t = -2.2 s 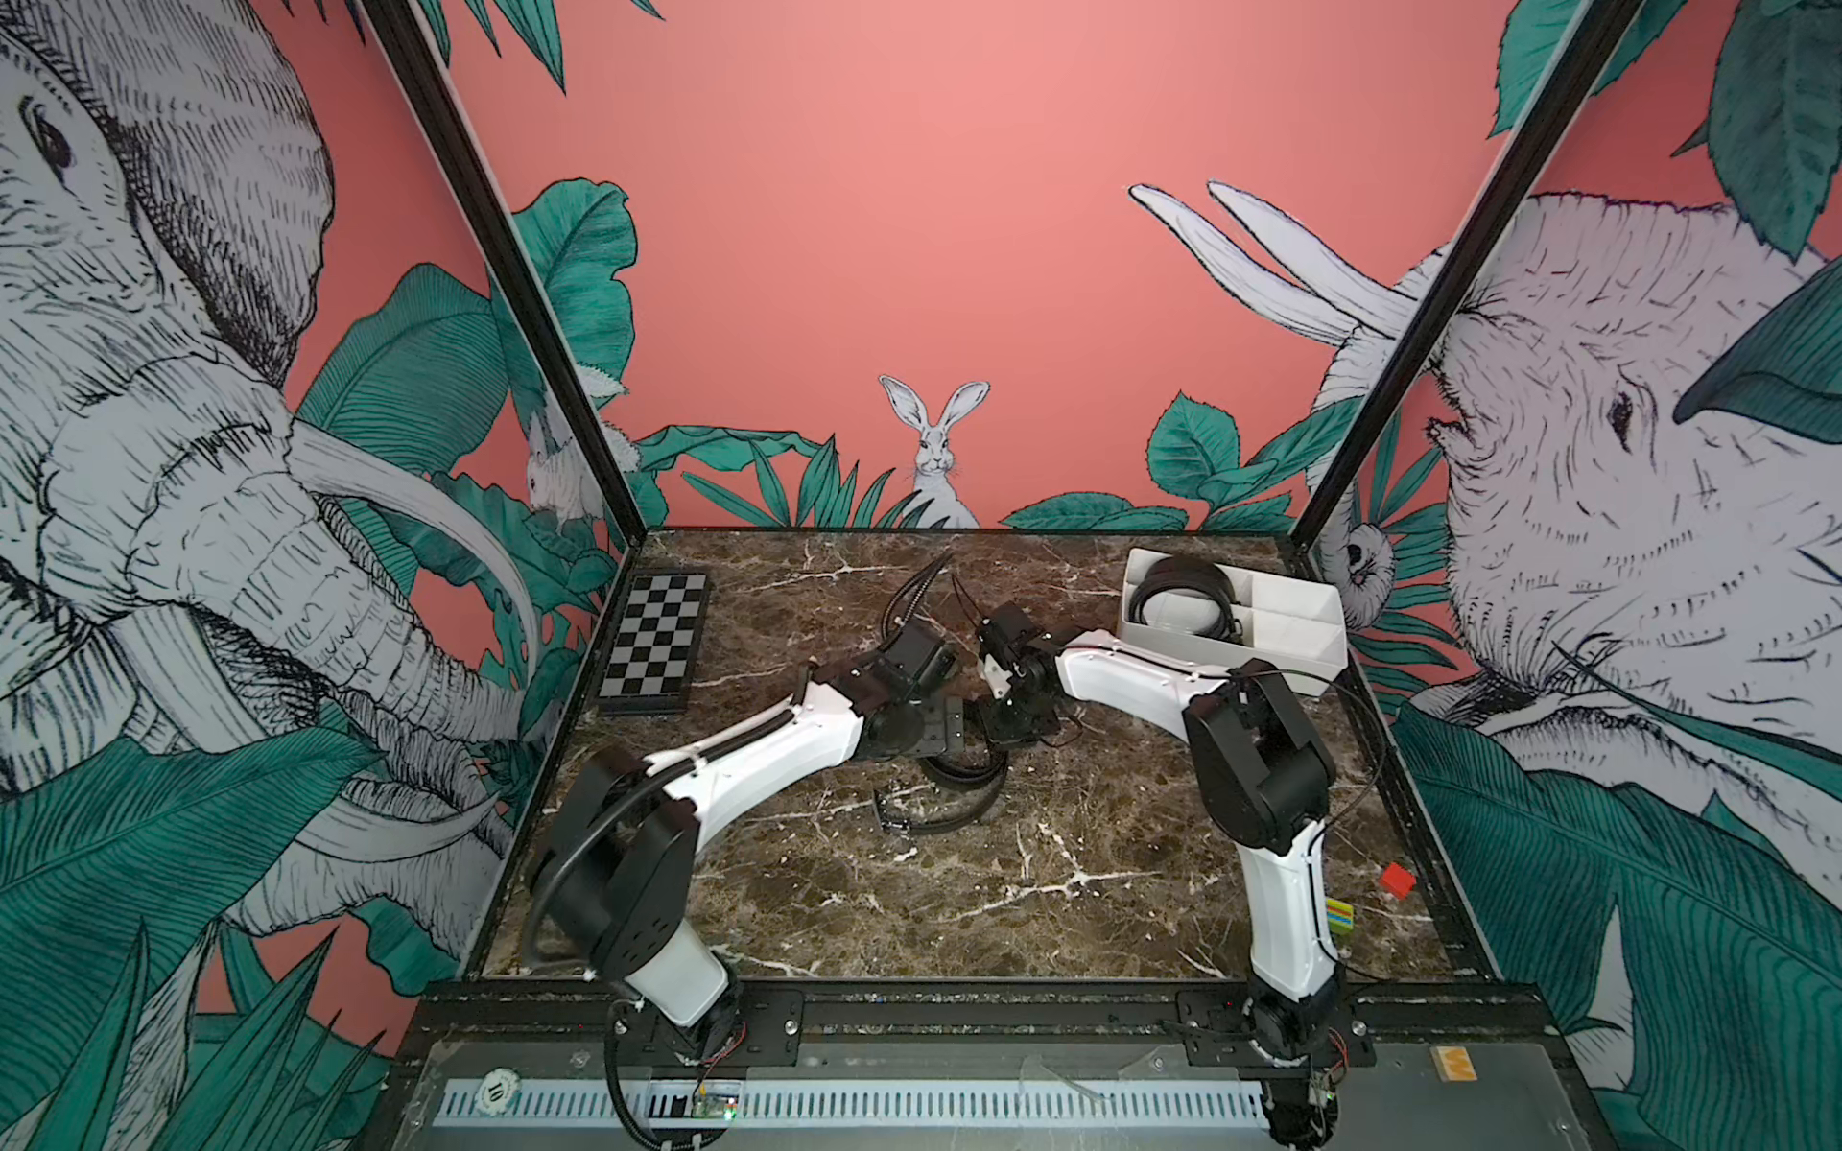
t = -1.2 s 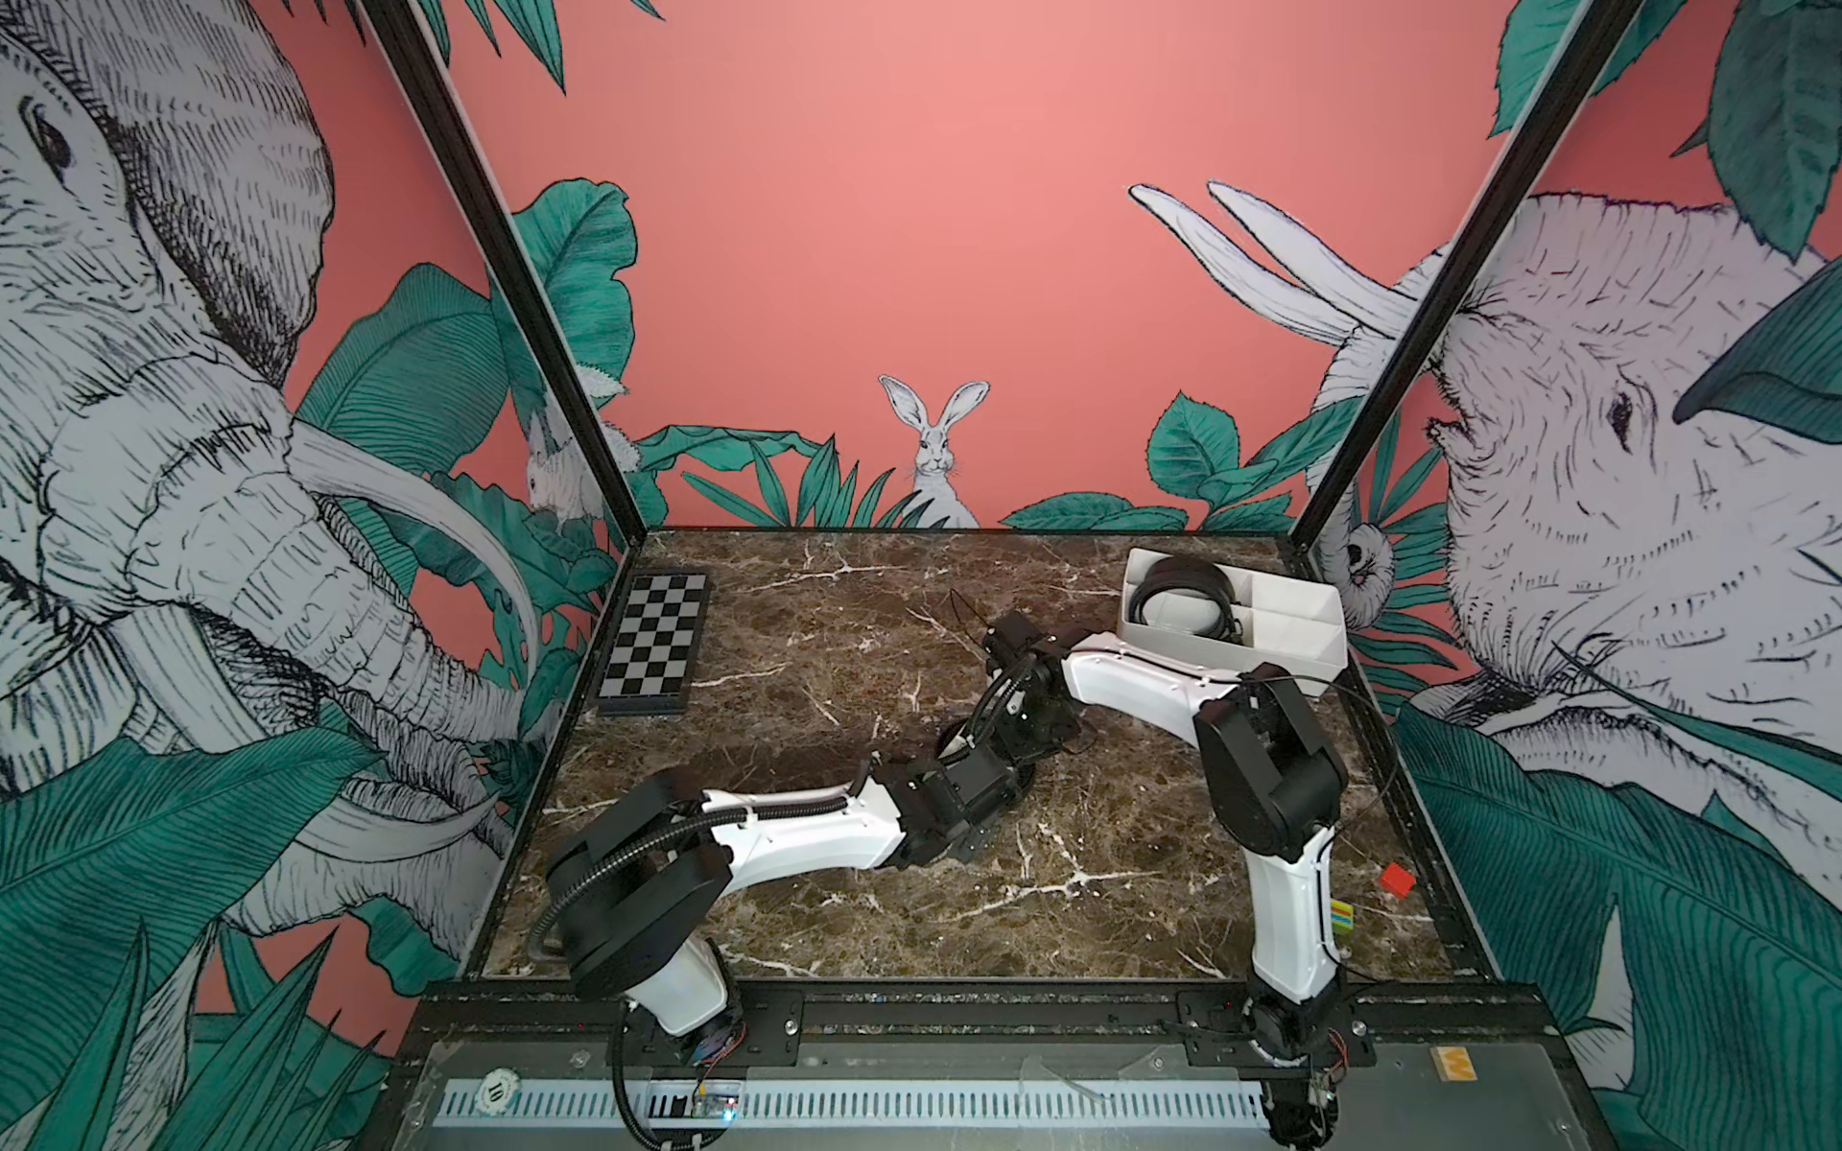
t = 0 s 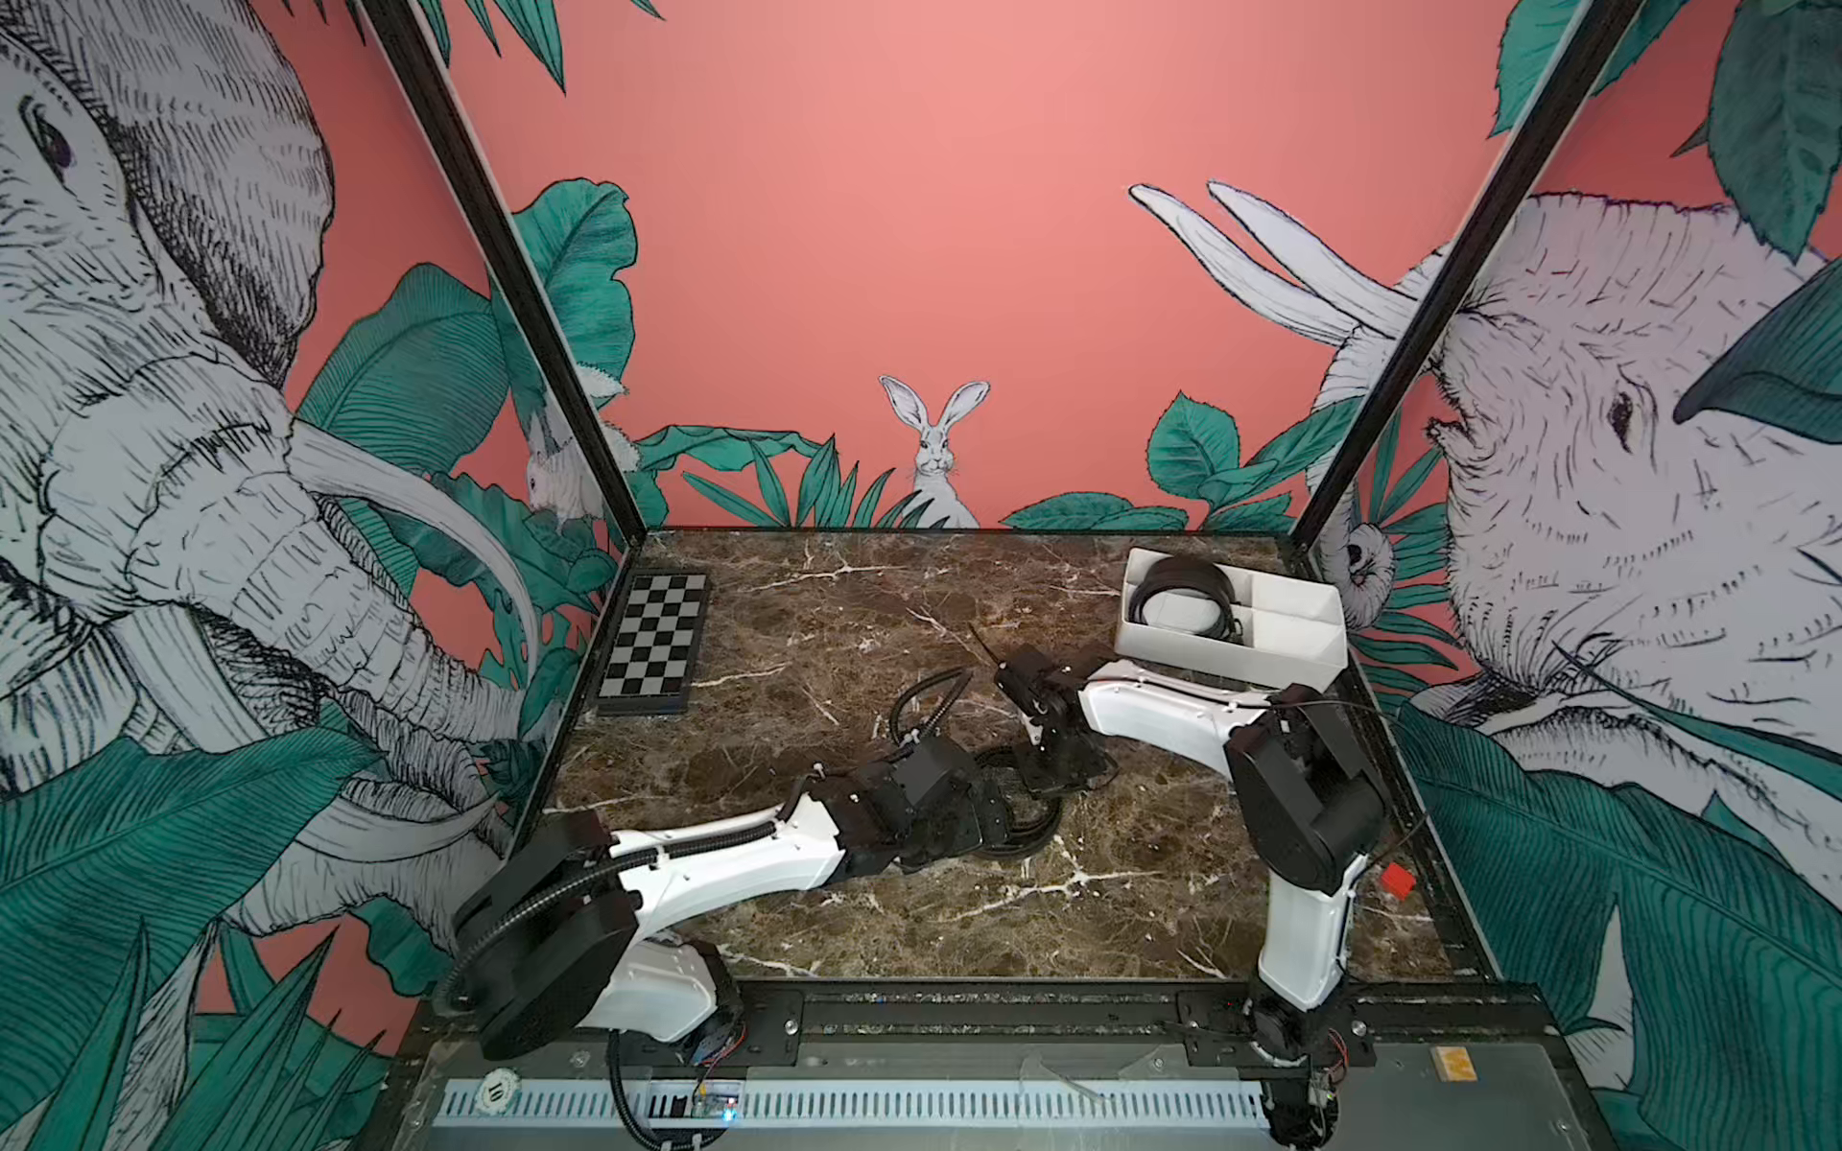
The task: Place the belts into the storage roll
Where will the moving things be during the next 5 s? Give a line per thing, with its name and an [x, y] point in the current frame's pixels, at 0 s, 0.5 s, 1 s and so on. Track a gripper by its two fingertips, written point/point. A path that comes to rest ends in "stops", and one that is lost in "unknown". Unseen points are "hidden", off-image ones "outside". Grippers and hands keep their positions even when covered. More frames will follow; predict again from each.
left gripper: [1004, 843]/[1007, 809] [1016, 852]/[1030, 817] [999, 857]/[1019, 826] [1005, 857]/[1025, 826] [1006, 855]/[1027, 823] [988, 842]/[1009, 811] [969, 828]/[991, 799] [955, 832]/[978, 805] [943, 847]/[966, 824] [921, 855]/[947, 834] [916, 801]/[942, 783]

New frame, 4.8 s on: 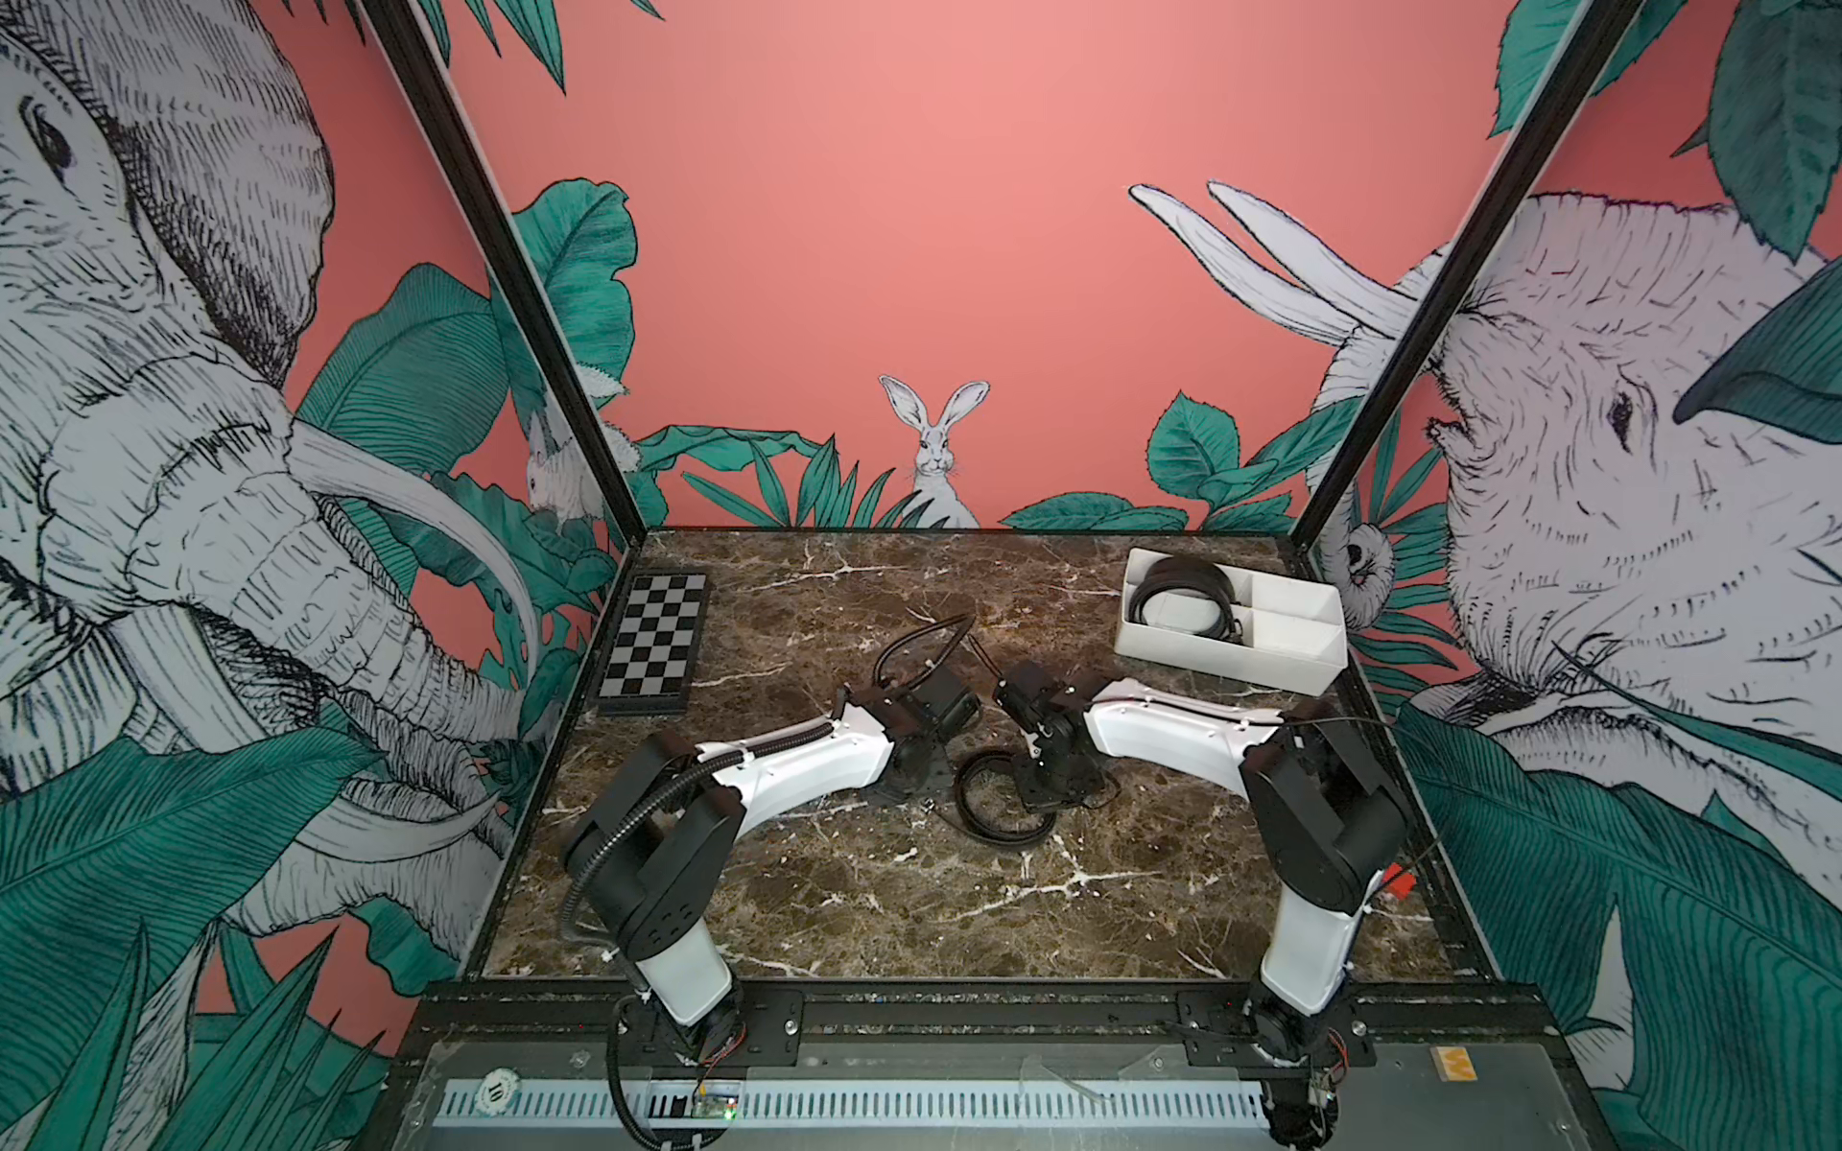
coiled black belt: [1004, 797] [999, 809] [996, 811] [998, 814] [999, 819] [980, 832] [964, 849] [954, 860] [949, 850] stops
left gripper: [915, 797]/[941, 780] [918, 806]/[944, 788] [935, 832]/[961, 806] [971, 846]/[995, 818] [974, 849]/[997, 825] [940, 835]/[961, 830] [924, 838]/[944, 841] [918, 843]/[938, 849] [922, 831]/[942, 839] [926, 818]/[944, 826] [928, 811]/[946, 820]
right gripper: [1036, 800]/[1056, 797] [1030, 806]/[1050, 803] [1027, 806]/[1048, 803] [1030, 808]/[1050, 805] [1033, 813]/[1053, 810] [1052, 789]/[1070, 765] [1033, 761]/[1037, 734] [1012, 761]/[1006, 735] [1013, 784]/[1007, 756] [1011, 792]/[1012, 765] [1002, 801]/[1004, 772]

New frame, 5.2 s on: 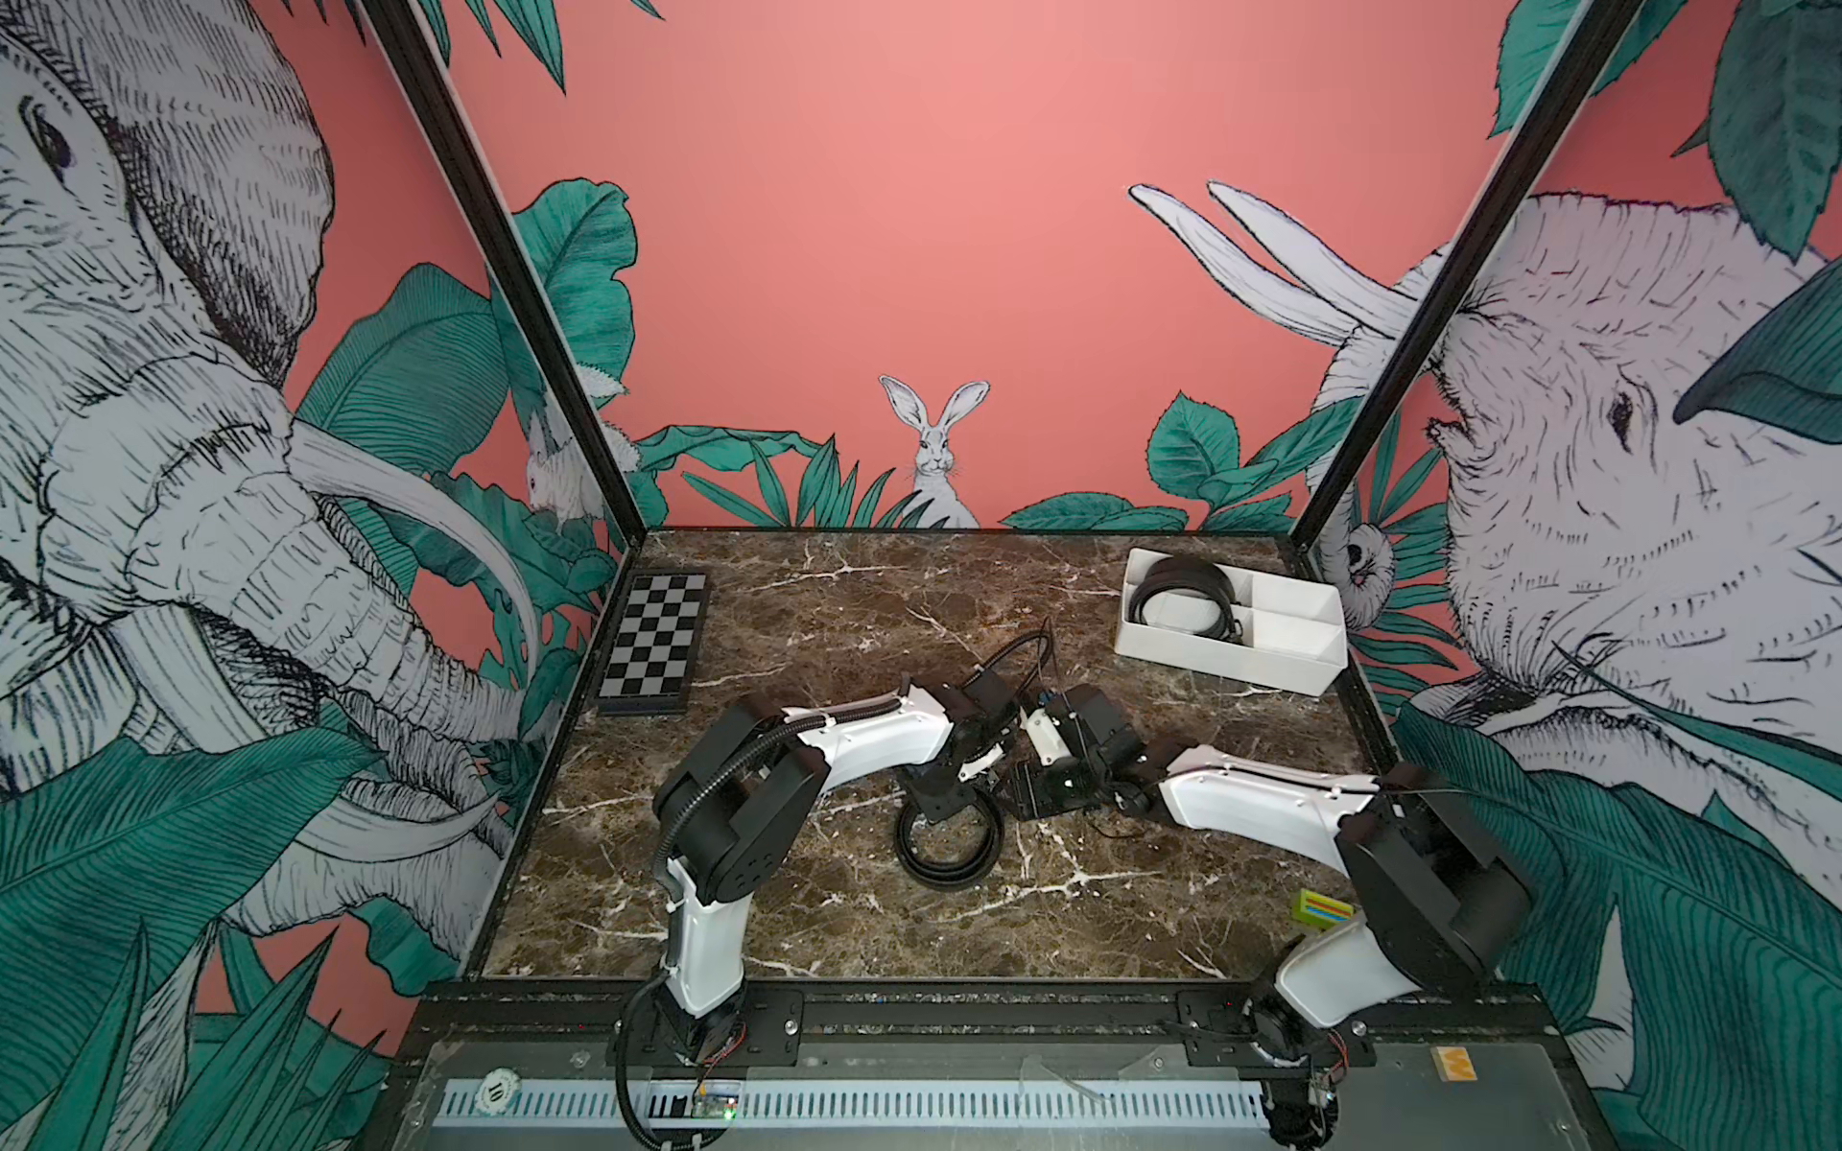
coiled black belt: [947, 834] [947, 834] [947, 834] [950, 829] [957, 817] [958, 811] [968, 807] [993, 803] stops
left gripper: [930, 809]/[947, 817] [930, 809]/[947, 817] [930, 809]/[947, 817] [927, 805]/[945, 814] [922, 796]/[939, 807] [921, 793]/[940, 804] [931, 787]/[951, 799] [956, 777]/[976, 788] stops
right gripper: [999, 806]/[999, 774] [996, 801]/[996, 771] [996, 804]/[996, 775] [998, 807]/[998, 778] [1003, 811]/[1003, 782] [1011, 815]/[1011, 786] [1023, 820]/[1023, 790] [1042, 826]/[1042, 794] [1053, 782]/[1051, 751] [1039, 766]/[1038, 737] [1030, 759]/[1030, 730]

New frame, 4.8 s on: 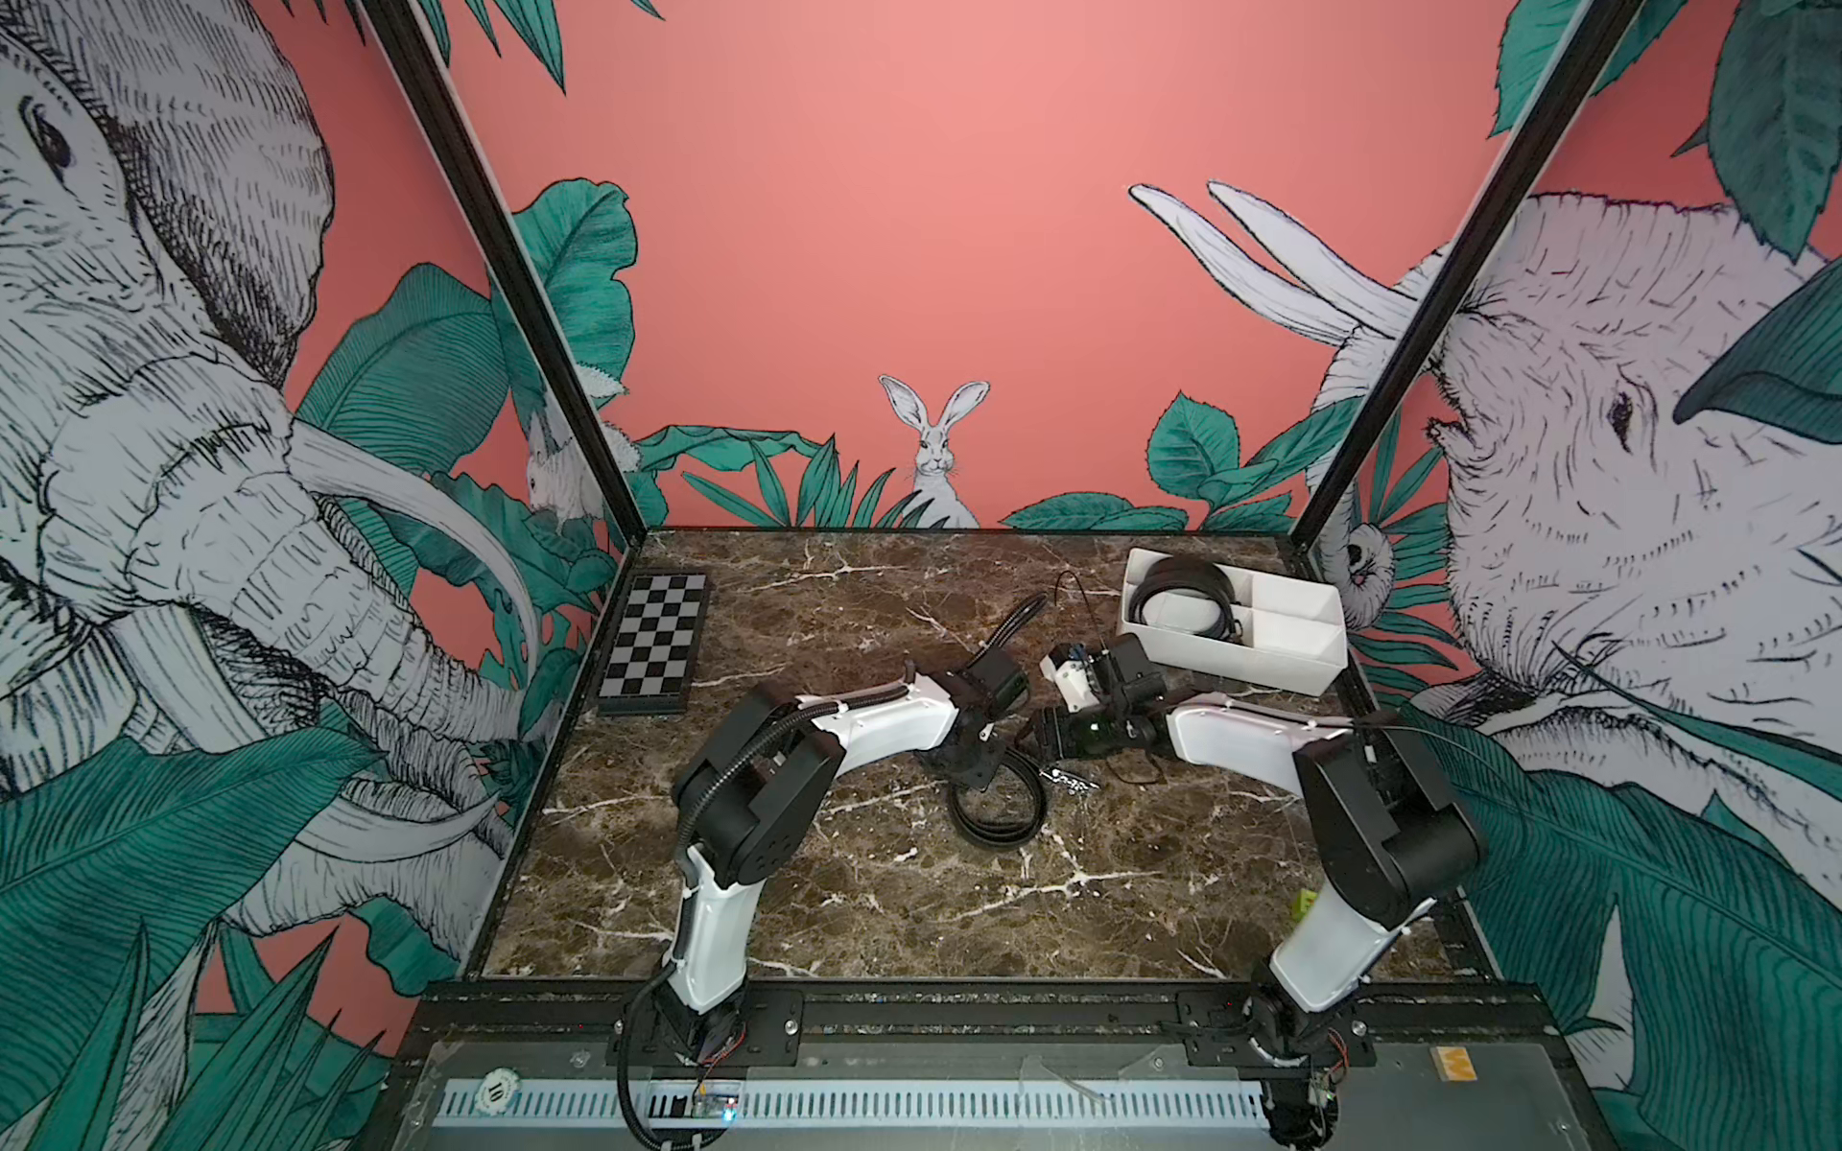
coiled black belt: [996, 797] [996, 796] [996, 794] [993, 797] [993, 797] [1052, 756] [1136, 691] [1246, 609] [1281, 598] [1285, 605] [1261, 626]
left gripper: [961, 777]/[981, 786] [961, 777]/[981, 786] [961, 777]/[981, 786] [958, 777]/[978, 788] [950, 774]/[970, 786] [971, 763]/[983, 742] [975, 758]/[981, 718] [960, 758]/[966, 718] stops
right gripper: [1030, 757]/[1030, 728] [1030, 763]/[1029, 734] [1030, 768]/[1027, 740] [1027, 797]/[1022, 768] [1019, 794]/[1036, 788] [1082, 756]/[1099, 751] [1166, 698]/[1183, 692] [1264, 626]/[1281, 623] [1286, 601]/[1305, 588] [1280, 593]/[1300, 574] [1259, 604]/[1279, 585]

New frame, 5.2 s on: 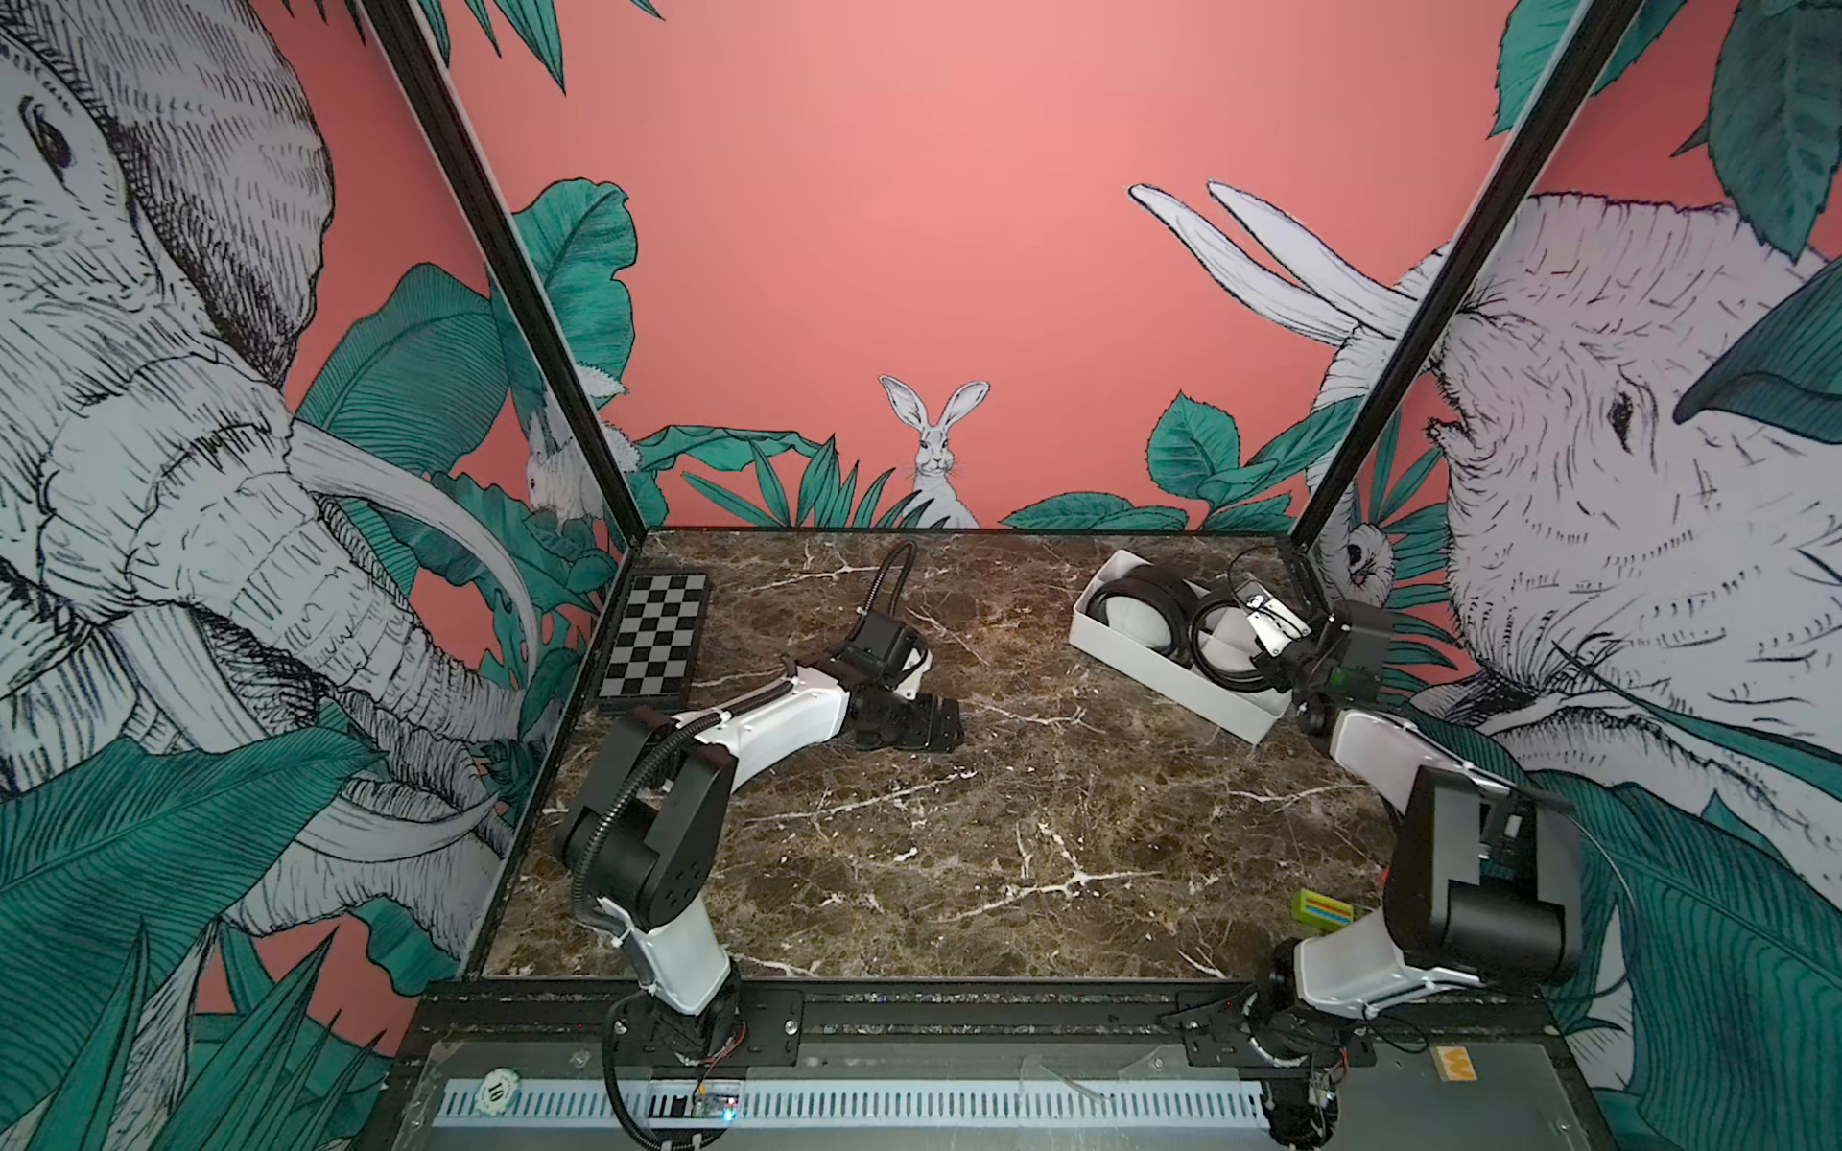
left gripper: [956, 751]/[961, 714] [955, 752]/[961, 714] [952, 757]/[958, 717] [950, 757]/[956, 719] [949, 758]/[955, 720] [947, 760]/[953, 722] [947, 760]/[953, 722] [947, 760]/[953, 722] [947, 760]/[953, 722] [947, 757]/[953, 719] [856, 714]/[873, 689]
right gripper: [1246, 613]/[1266, 596] [1229, 615]/[1249, 596] [1244, 625]/[1265, 609] [1269, 629]/[1289, 619] [1289, 646]/[1310, 638] [1278, 664]/[1298, 652] [1267, 662]/[1288, 648] [1245, 662]/[1265, 650] [1240, 665]/[1261, 650] [1246, 659]/[1266, 647] [1229, 661]/[1254, 653]

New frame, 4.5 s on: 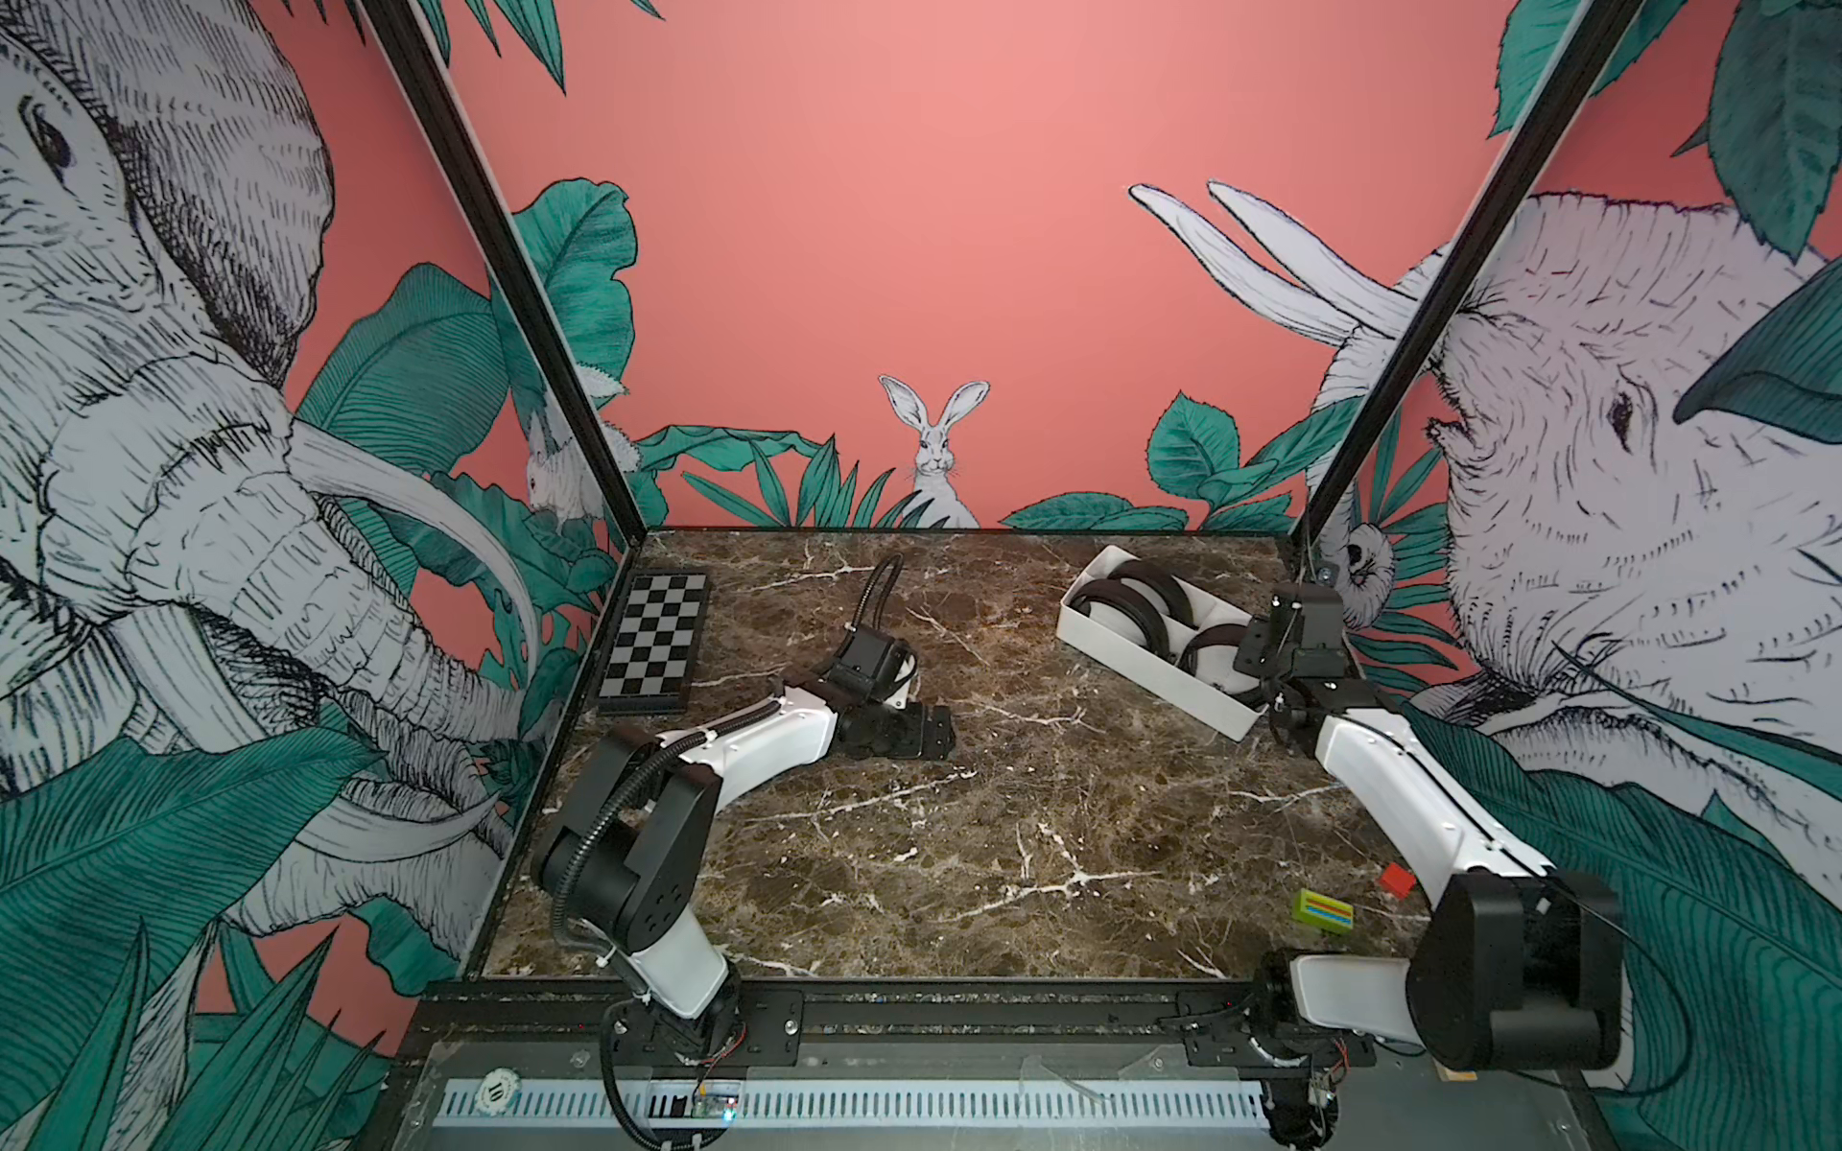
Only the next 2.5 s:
left gripper: [947, 757]/[953, 719] [856, 714]/[873, 689] [765, 670]/[793, 660] [713, 646]/[747, 643] stops
right gripper: [1246, 659]/[1266, 647] [1229, 661]/[1254, 653] [1211, 663]/[1242, 659] [1204, 661]/[1238, 659] [1212, 653]/[1246, 653] [1220, 649]/[1252, 649]

